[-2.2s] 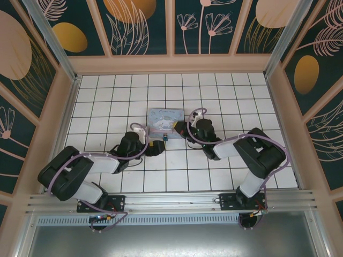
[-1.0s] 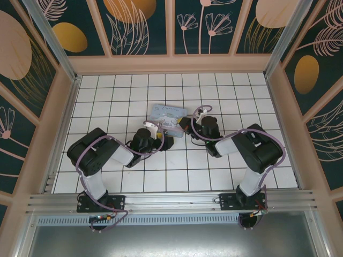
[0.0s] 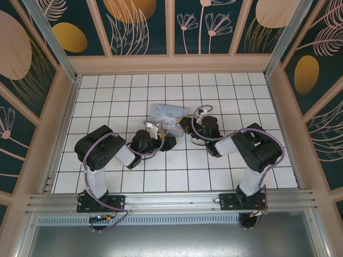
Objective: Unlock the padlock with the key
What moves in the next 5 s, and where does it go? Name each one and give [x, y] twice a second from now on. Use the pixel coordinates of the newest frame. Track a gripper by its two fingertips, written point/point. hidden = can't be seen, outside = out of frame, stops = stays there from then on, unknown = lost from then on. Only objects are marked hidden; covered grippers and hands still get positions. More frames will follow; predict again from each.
light blue cartoon tin box: [168, 120] [168, 120] [168, 120] [169, 121] [170, 121] [171, 122] [175, 124] [177, 125] stops
small blue padlock: [166, 135] [166, 134] [166, 134] [168, 134] [170, 134] [172, 134] [175, 136] [178, 136] stops
robot's left gripper: [168, 136]/[177, 138] [168, 138]/[175, 139] [167, 137]/[173, 137] [167, 136]/[172, 136] [169, 136]/[170, 136] [172, 137]/[173, 136] [175, 139]/[176, 139] stops
robot's right gripper: [179, 120]/[179, 120] [179, 120]/[179, 120] [179, 120]/[179, 120] [179, 120]/[179, 120] [179, 119]/[179, 119] [183, 125]/[183, 125] [186, 148]/[186, 148] [186, 147]/[186, 147] [186, 146]/[187, 146] [185, 143]/[185, 143] [184, 142]/[184, 142]

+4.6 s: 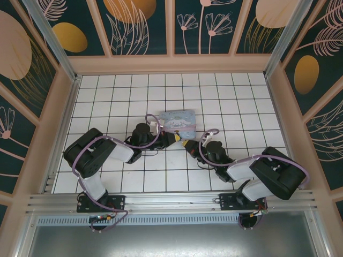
light blue cartoon tin box: [177, 125] [177, 125] [177, 124] [176, 122] [176, 121] [175, 120] [174, 119] stops
small blue padlock: [178, 136] [178, 136] [178, 135] [177, 133] [176, 131] [175, 128] stops
small silver key: [181, 141] [181, 141] [181, 141] [181, 138] [180, 136] [178, 132] stops
robot's left gripper: [178, 139]/[178, 138] [178, 138]/[178, 138] [178, 138]/[178, 138] [178, 137]/[178, 137] [177, 134]/[178, 133] [174, 130]/[175, 129] stops
robot's right gripper: [184, 143]/[185, 143] [184, 142]/[184, 142] [184, 142]/[184, 142] [184, 140]/[184, 140] [183, 136]/[183, 136] [179, 132]/[179, 132] [180, 132]/[180, 132] [178, 131]/[178, 131] stops

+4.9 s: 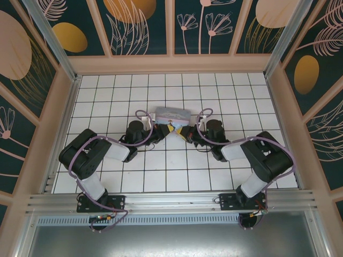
light blue cartoon tin box: [173, 119] [172, 119] [171, 118] [170, 119] [172, 119] [172, 118] [170, 118] [169, 119] [168, 117] [167, 116] [166, 115]
robot's right gripper: [178, 131]/[178, 131] [177, 130]/[177, 130] [176, 127]/[176, 127] [176, 131]/[176, 131] [177, 134]/[177, 134] [176, 131]/[176, 131] [175, 130]/[175, 130] [175, 130]/[175, 130] [175, 127]/[175, 127] [173, 126]/[173, 127] [170, 124]/[170, 124]

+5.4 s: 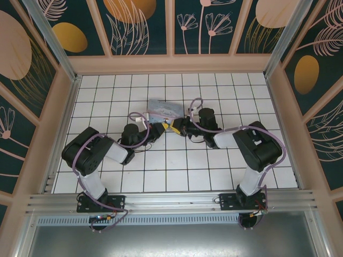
light blue cartoon tin box: [166, 114] [173, 118] [176, 122] stops
small blue padlock: [167, 124] [171, 131] [172, 135] hidden hidden hidden hidden hidden hidden hidden hidden
small silver key: [171, 128] [174, 137] [176, 140] hidden hidden hidden hidden hidden hidden hidden hidden
robot's left gripper: [167, 127]/[168, 127] [171, 134]/[172, 134] [173, 138]/[173, 138] [172, 138]/[172, 137] [172, 138]/[173, 138] [172, 138]/[173, 138] [172, 137]/[172, 137] [170, 135]/[171, 135] [169, 135]/[170, 135] [171, 137]/[171, 136] [171, 138]/[171, 138]
robot's right gripper: [170, 124]/[171, 126] [172, 127]/[177, 134] [176, 134]/[183, 138] [174, 140]/[183, 138] [180, 142]/[187, 139] [179, 148]/[186, 143] [177, 143]/[184, 139] [178, 138]/[182, 136] [177, 134]/[177, 134] [177, 137]/[183, 134] [178, 144]/[187, 139]

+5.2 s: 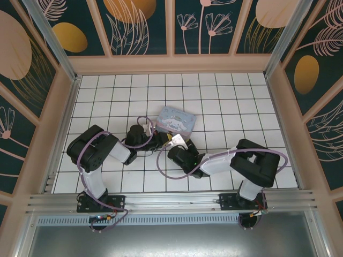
robot's left gripper: [171, 139]/[171, 138] [170, 137]/[170, 136] [170, 136]/[170, 135] [171, 138]/[171, 137] [170, 136]/[170, 136] [168, 134]/[168, 133] [168, 133]/[168, 132] [170, 134]/[170, 134] [170, 135]/[170, 135] [167, 139]/[168, 138] [165, 143]/[169, 139]
robot's right gripper: [179, 146]/[187, 141] [179, 142]/[186, 138] [178, 141]/[185, 137] [176, 142]/[183, 138] [176, 138]/[182, 135] [177, 134]/[177, 134] [175, 134]/[175, 134] [175, 137]/[176, 137] [176, 136]/[182, 135] [173, 139]/[179, 139] [174, 134]/[180, 135]

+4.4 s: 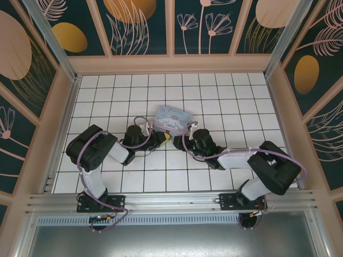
light blue cartoon tin box: [173, 122] [171, 120] [169, 117] [169, 116] [169, 116] [168, 116] [168, 115] [167, 115] [164, 116] stops
small silver key: [171, 140] [171, 141] [172, 139] [172, 138] hidden hidden [168, 138] [167, 138] [166, 137] stops
robot's left gripper: [169, 138]/[169, 137] [166, 144]/[169, 140] [161, 137]/[168, 131] [157, 132]/[167, 126] [154, 132]/[165, 126] [154, 133]/[165, 127] [155, 132]/[166, 126] [154, 138]/[164, 132] [159, 139]/[164, 137] [162, 138]/[165, 137] [162, 138]/[165, 137]
robot's right gripper: [175, 138]/[180, 138] [173, 136]/[179, 137] [178, 125]/[184, 126] [178, 128]/[184, 129] [171, 132]/[177, 132] [169, 132]/[173, 132] [169, 132]/[170, 132] [169, 132]/[169, 132] [167, 130]/[167, 130] stops

